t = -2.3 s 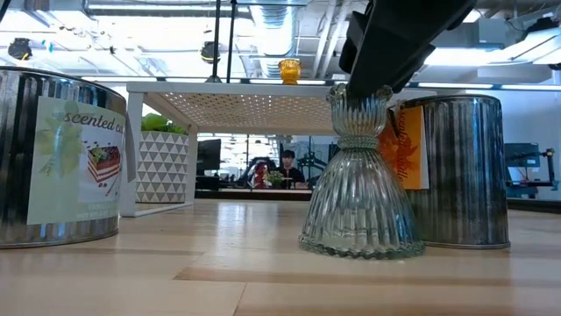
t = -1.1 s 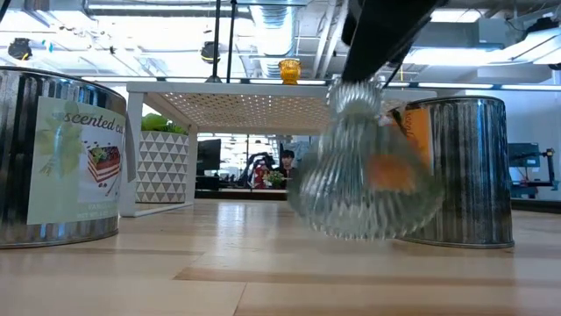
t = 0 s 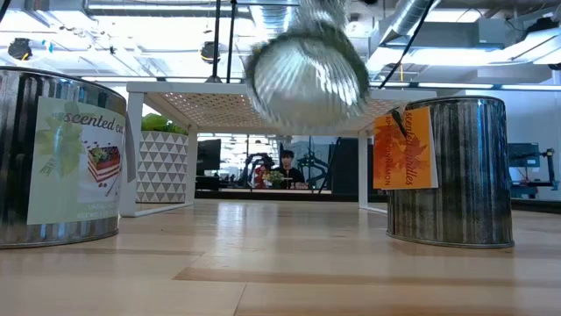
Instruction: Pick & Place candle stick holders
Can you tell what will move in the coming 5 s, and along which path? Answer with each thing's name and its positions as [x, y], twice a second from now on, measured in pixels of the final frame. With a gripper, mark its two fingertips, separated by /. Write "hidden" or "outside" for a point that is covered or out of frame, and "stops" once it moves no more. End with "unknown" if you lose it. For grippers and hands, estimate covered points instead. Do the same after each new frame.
clear ribbed glass candlestick holder: [309, 67] [297, 39] [288, 51] [287, 64] [290, 68] [290, 67] [291, 66] stops
robot's left gripper: outside outside outside outside outside outside outside outside outside outside [134, 45]/[134, 45]
robot's right gripper: outside outside [295, 15]/[295, 15] [294, 23]/[294, 23] [290, 39]/[290, 39] [289, 34]/[289, 35] [287, 15]/[290, 20] outside outside outside [410, 55]/[410, 55]

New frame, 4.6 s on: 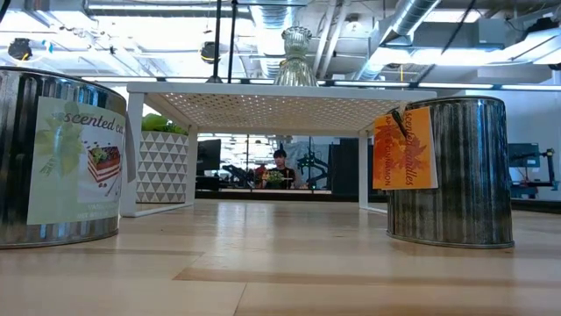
thin black candlestick holder: [216, 42] [216, 42] [216, 42] [219, 44] [224, 48] [224, 49] [224, 49] [224, 49] [224, 49] hidden hidden
robot's left gripper: outside [137, 66]/[136, 66] [118, 74]/[118, 74] [138, 102]/[137, 102] [153, 111]/[153, 110] [139, 80]/[139, 79] [139, 12]/[138, 12] outside [264, 67]/[264, 67] [303, 110]/[303, 109] [305, 109]/[305, 109]
robot's right gripper: outside [411, 66]/[411, 66] [418, 76]/[418, 76] [408, 108]/[408, 108] [403, 103]/[403, 103] [424, 54]/[424, 54] [455, 27]/[455, 27] [498, 18]/[498, 18] [529, 99]/[529, 99] [541, 165]/[541, 165] [529, 174]/[529, 174]

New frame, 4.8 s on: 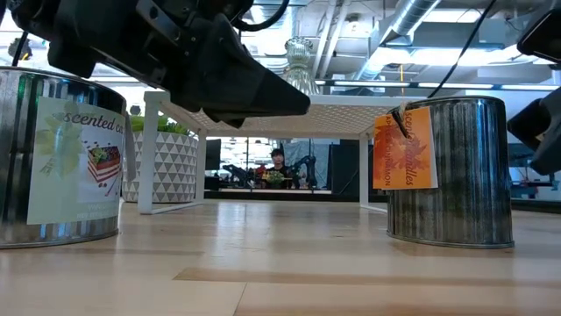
candle tin with orange tag: [449, 172] [449, 172] [442, 172] [414, 172] [405, 171] [405, 171] [405, 171] [391, 172] [382, 173] stops
robot's left gripper: [304, 108]/[304, 108] [304, 109]/[304, 109] [305, 110]/[305, 110] [307, 112]/[306, 111] [309, 114]/[309, 114] [308, 115]/[308, 115] [307, 116]/[307, 116] [307, 117]/[307, 117] [290, 140]/[290, 139] stops
robot's right gripper: [534, 169]/[534, 169] [514, 181]/[512, 182] [528, 168]/[483, 186] [509, 232]/[461, 243] outside/[477, 236] outside outside/[493, 93] [537, 125]/[438, 128] [457, 99]/[393, 104] [442, 104]/[386, 116] [472, 115]/[410, 129]

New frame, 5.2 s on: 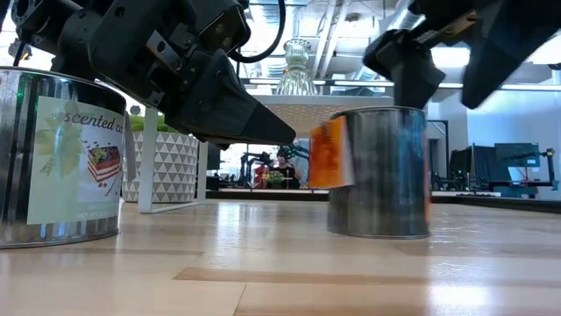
candle tin with orange tag: [376, 172] [366, 171] [372, 172] [379, 172] [401, 164] [431, 151] [421, 79] [384, 25] [358, 55] [342, 77] [342, 82]
robot's right gripper: [470, 124]/[407, 139] [457, 106]/[395, 129] [426, 140]/[406, 145] [416, 143]/[415, 143] [434, 138]/[434, 138] [448, 93]/[448, 93] [439, 21]/[439, 21] outside [354, 26]/[354, 26] [345, 50]/[345, 50] [344, 56]/[344, 56]

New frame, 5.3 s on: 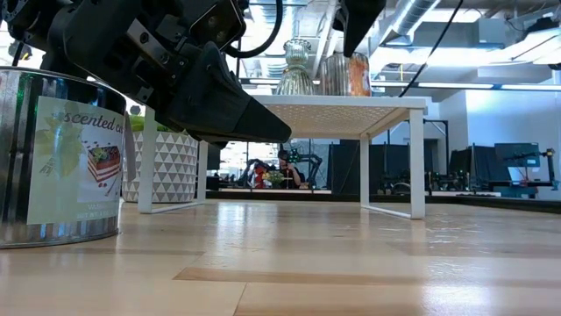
candle tin with green label: [53, 158] [53, 158] [53, 158] [53, 158] [53, 158] [53, 158] [53, 158] [53, 158] [53, 158] [61, 159] [73, 160]
robot's left gripper: [284, 137]/[284, 136] [284, 137]/[284, 136] [284, 137]/[284, 136] [284, 137]/[284, 136] [287, 134]/[286, 133] [300, 53]/[299, 53] outside outside outside [88, 102]/[88, 102] outside
robot's right gripper: [347, 56]/[347, 56] [348, 68]/[348, 68] [348, 61]/[346, 66] outside/[352, 12] outside outside outside outside [392, 11]/[392, 12] outside outside

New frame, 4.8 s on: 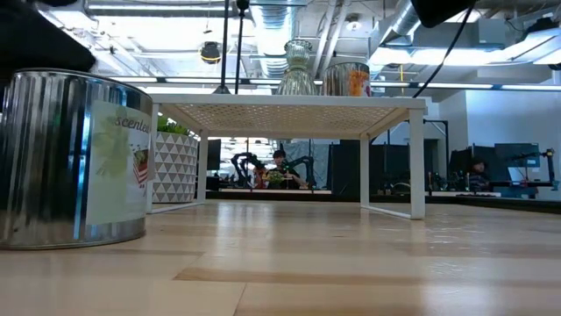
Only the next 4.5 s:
candle tin with green label: [73, 160] [73, 160] [73, 160] [98, 158] [124, 156] [89, 149] stops
robot's left gripper: [91, 73]/[91, 73] outside outside [42, 198]/[42, 198] [148, 212]/[148, 212] [36, 209]/[36, 209] outside outside outside outside
robot's right gripper: outside outside outside outside [424, 10]/[423, 11] [436, 14]/[435, 14] [434, 11]/[433, 12] [434, 11]/[433, 11] [434, 11]/[433, 11] [433, 16]/[432, 16]

